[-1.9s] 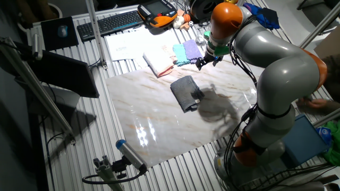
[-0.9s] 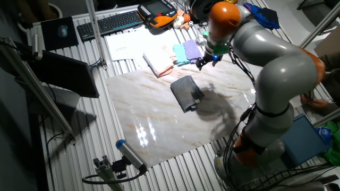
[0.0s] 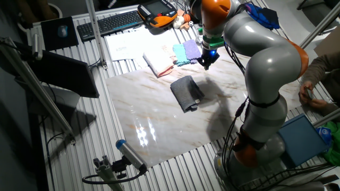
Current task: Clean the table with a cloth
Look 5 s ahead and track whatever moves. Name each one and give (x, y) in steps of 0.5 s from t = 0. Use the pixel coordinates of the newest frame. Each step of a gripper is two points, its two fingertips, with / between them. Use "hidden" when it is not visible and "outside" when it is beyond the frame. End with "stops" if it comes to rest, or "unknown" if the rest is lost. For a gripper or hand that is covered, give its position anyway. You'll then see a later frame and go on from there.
gripper: (204, 69)/(206, 69) (206, 69)/(206, 69) (205, 69)/(205, 69) (205, 69)/(205, 69) (205, 69)/(205, 69) (197, 74)/(201, 74) (186, 82)/(194, 81) (184, 85)/(189, 85) (186, 86)/(187, 86) (182, 89)/(186, 88) (178, 90)/(187, 90)

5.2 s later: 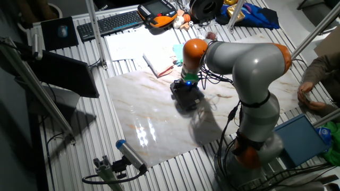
dark gray cloth: (187, 93) (187, 93) (188, 90) (192, 86) (198, 82) (205, 80) (212, 79) (216, 82) (212, 86) (206, 91) (198, 94)
gripper: (177, 90)/(188, 90) (177, 92)/(186, 91) (180, 90)/(186, 88) (185, 86)/(190, 85) (191, 82)/(196, 80) (198, 82)/(203, 79) (205, 82)/(209, 79) (211, 84)/(215, 81) (206, 88)/(210, 86) (199, 92)/(204, 90) (191, 95)/(196, 94)

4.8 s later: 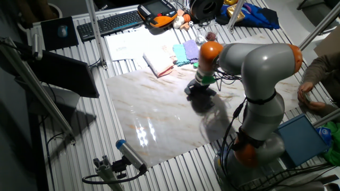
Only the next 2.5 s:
dark gray cloth: (200, 93) (193, 95) (191, 96) stops
gripper: (193, 94)/(198, 93) (187, 93)/(192, 92) (184, 93)/(189, 92) (182, 88)/(193, 88) (191, 82)/(199, 81) (197, 84)/(199, 83)

